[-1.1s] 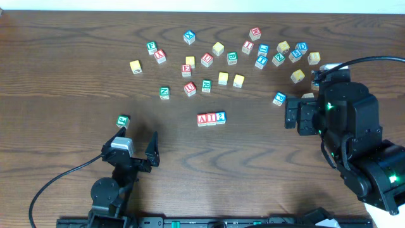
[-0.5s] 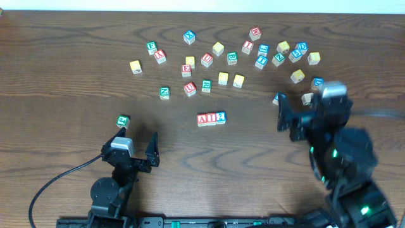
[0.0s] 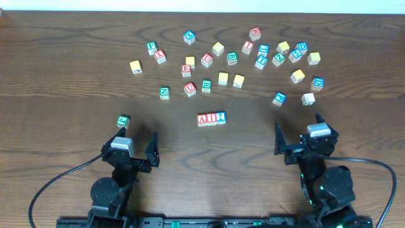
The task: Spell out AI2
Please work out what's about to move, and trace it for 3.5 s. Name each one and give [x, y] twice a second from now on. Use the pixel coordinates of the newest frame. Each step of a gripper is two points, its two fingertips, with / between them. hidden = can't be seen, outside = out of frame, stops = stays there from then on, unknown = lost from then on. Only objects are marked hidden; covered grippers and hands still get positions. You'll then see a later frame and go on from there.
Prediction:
robot's right gripper: [277, 123]/[314, 116] [280, 131]/[316, 124] stops

